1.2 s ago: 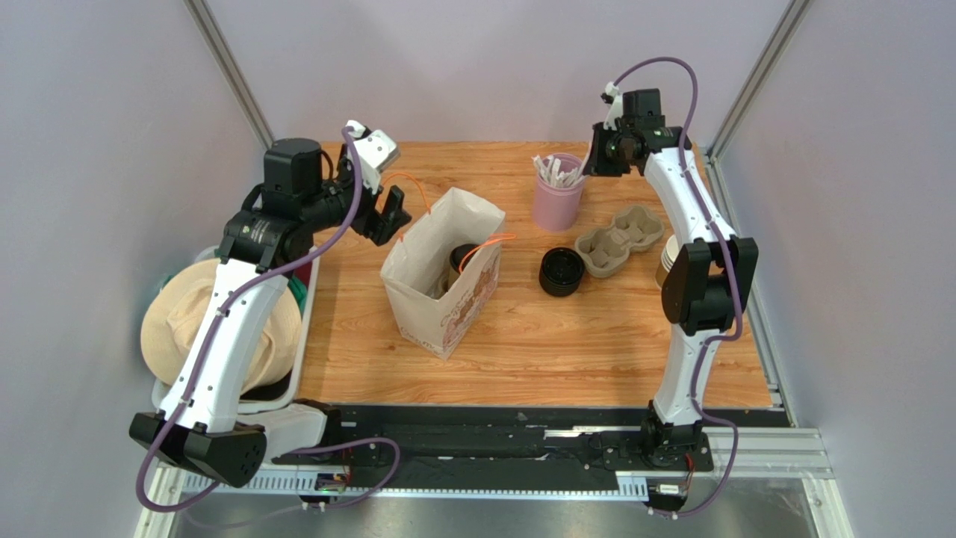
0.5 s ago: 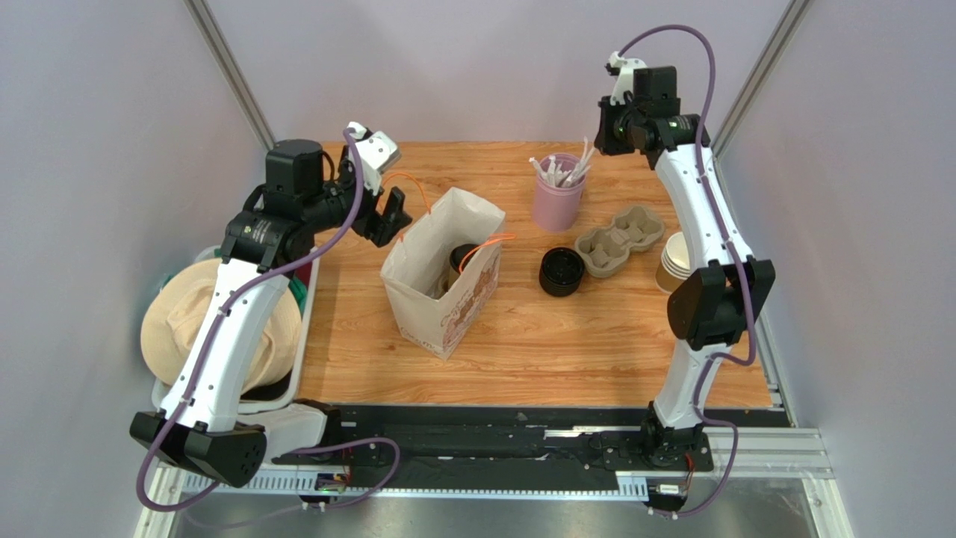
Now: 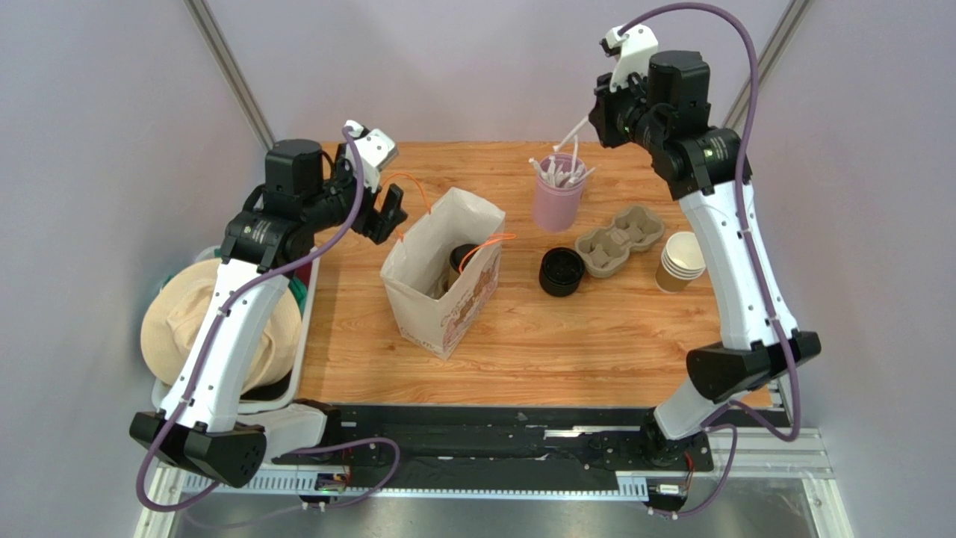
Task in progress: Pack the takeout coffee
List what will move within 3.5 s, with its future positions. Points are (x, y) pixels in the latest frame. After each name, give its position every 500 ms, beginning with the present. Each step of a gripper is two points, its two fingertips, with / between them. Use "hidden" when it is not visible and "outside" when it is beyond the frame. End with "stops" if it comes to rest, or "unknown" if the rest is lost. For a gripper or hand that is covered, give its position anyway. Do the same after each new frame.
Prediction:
white wrapped straw: (574, 133) (508, 152) (452, 231) hidden hidden hidden (445, 282) (445, 282)
robot's left gripper: (377, 189)/(407, 214) (338, 156)/(380, 184) (319, 155)/(366, 181) (313, 165)/(361, 190) (313, 166)/(361, 191) (314, 166)/(361, 191) (321, 170)/(368, 196) (269, 152)/(328, 172)
robot's right gripper: (593, 116)/(594, 116) (525, 148)/(527, 146) (459, 223)/(460, 221) (432, 254)/(433, 251) (425, 263)/(427, 256) (413, 267)/(427, 226) (495, 171)/(539, 123) (636, 155)/(706, 130)

